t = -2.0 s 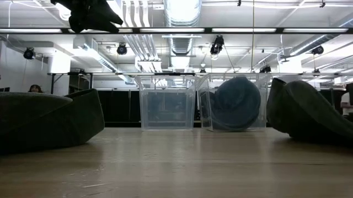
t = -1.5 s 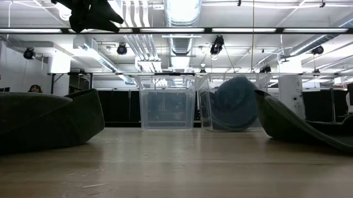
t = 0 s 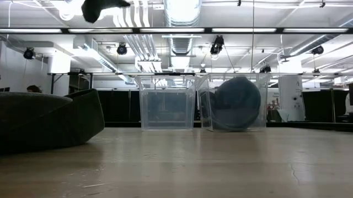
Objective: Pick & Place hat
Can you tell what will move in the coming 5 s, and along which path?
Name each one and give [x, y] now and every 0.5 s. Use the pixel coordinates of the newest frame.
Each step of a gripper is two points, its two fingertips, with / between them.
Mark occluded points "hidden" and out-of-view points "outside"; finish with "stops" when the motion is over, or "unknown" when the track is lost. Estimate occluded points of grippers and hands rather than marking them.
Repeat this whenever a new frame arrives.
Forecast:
dark green cap: hidden [215, 1] hidden hidden hidden hidden [176, 4] [178, 6] [182, 8] hidden hidden
robot's left gripper: [129, 6]/outside outside outside outside outside outside outside [157, 0]/[157, 0] [163, 24]/[163, 24] outside outside

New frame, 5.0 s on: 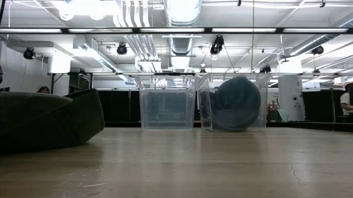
dark green cap: hidden hidden hidden hidden [193, 33] [180, 40] [176, 50] [172, 59] [171, 72] [170, 80] [170, 85]
robot's left gripper: outside outside outside outside [181, 32]/[181, 32] [162, 39]/[162, 39] [160, 50]/[160, 50] [157, 56]/[157, 56] [155, 65]/[155, 65] [152, 75]/[152, 75] [151, 76]/[153, 75]
robot's right gripper: outside [276, 9]/[280, 10] [287, 17]/[289, 19] outside outside outside/[295, 1] outside outside outside/[290, 8] stops

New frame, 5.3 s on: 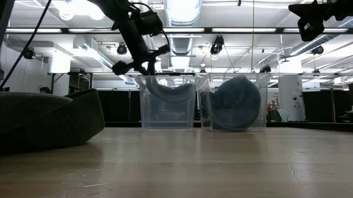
dark green cap: [170, 89] [169, 91] [169, 92] [169, 96] [166, 109] [165, 114] stops
robot's left gripper: [152, 82]/[153, 82] [152, 84]/[153, 83] [149, 85]/[150, 85] [153, 83]/[155, 83] [151, 84]/[157, 81] [157, 61]/[163, 56] [164, 8]/outside [105, 54]/[115, 50] [7, 76]/[22, 78] outside outside

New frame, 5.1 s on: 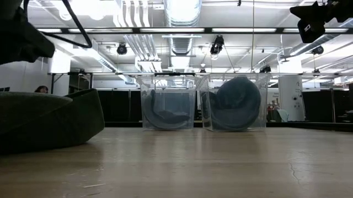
dark green cap: [50, 120] [50, 120] [50, 119] [50, 119] [62, 125] [104, 117] [158, 76] [192, 39] [213, 20] [225, 11] hidden
robot's left gripper: outside outside outside outside outside [64, 96]/[65, 96] [118, 57]/[118, 57] [154, 17]/[154, 17] [165, 20]/[165, 20] outside outside

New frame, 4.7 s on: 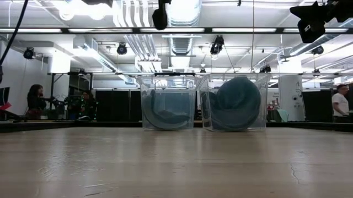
dark green cap: hidden hidden hidden hidden hidden hidden [202, 36] [185, 54] [172, 70] [173, 79] [174, 85]
robot's left gripper: outside outside outside outside outside outside [179, 30]/[179, 30] [160, 52]/[160, 51] [148, 61]/[148, 61] [150, 70]/[150, 70] [150, 77]/[150, 77]
robot's right gripper: outside/[292, 10] outside/[292, 10] outside/[291, 10] outside/[291, 11] outside/[291, 11] outside/[291, 11] [305, 3]/[293, 17] outside/[300, 6] stops

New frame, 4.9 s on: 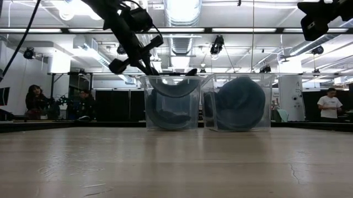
dark green cap: [174, 85] [173, 87] [168, 106] stops
robot's left gripper: [150, 76]/[150, 76] [149, 78]/[151, 76] [148, 78]/[151, 76] [149, 71]/[156, 65] [155, 77]/[163, 72] [157, 87]/[165, 82] [159, 29]/[164, 21] outside outside outside [91, 25]/[87, 13]
robot's right gripper: outside/[300, 5] outside/[300, 5] outside/[300, 5] outside/[300, 6] outside/[300, 6] outside/[298, 7] outside/[298, 7] outside/[298, 7] outside/[305, 1] outside outside

